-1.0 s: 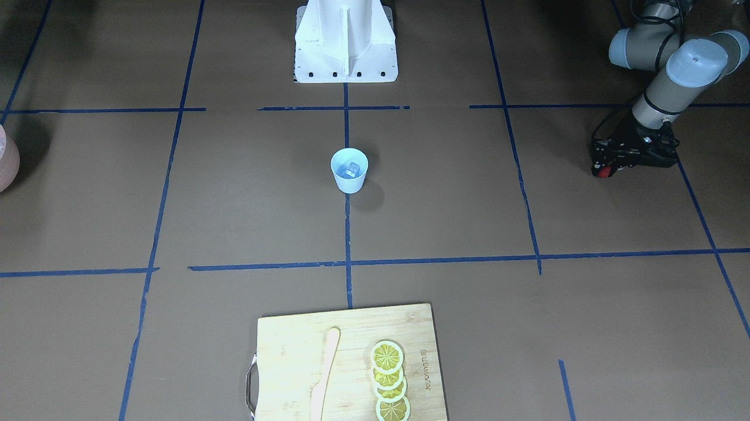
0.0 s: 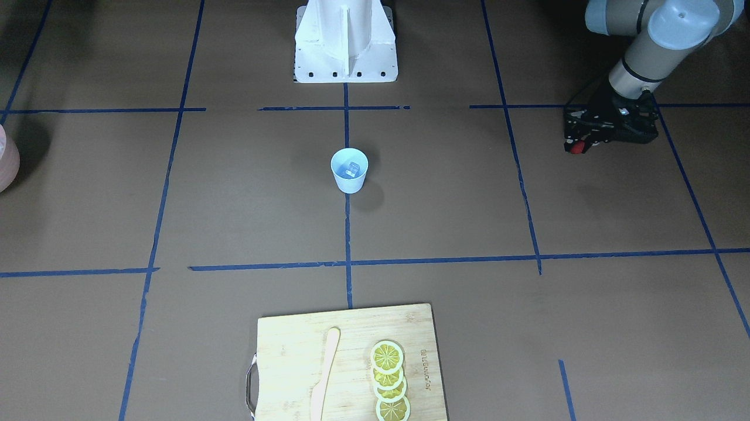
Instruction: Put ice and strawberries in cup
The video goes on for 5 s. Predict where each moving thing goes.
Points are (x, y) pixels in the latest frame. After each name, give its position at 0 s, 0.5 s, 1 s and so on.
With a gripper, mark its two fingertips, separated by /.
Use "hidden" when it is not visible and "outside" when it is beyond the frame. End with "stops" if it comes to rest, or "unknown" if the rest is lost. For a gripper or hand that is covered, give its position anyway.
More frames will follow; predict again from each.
red strawberry: (577, 147) (508, 143) (439, 139) (391, 143) (352, 149) (351, 161) (351, 173) (350, 179) stops
black robot gripper: (568, 149)/(584, 151) (499, 146)/(516, 146) (430, 143)/(448, 142) (382, 147)/(400, 145) (343, 153)/(362, 151) (371, 151)/(403, 150) (399, 149)/(443, 149) (473, 148)/(525, 153) (589, 149)/(646, 161) outside outside

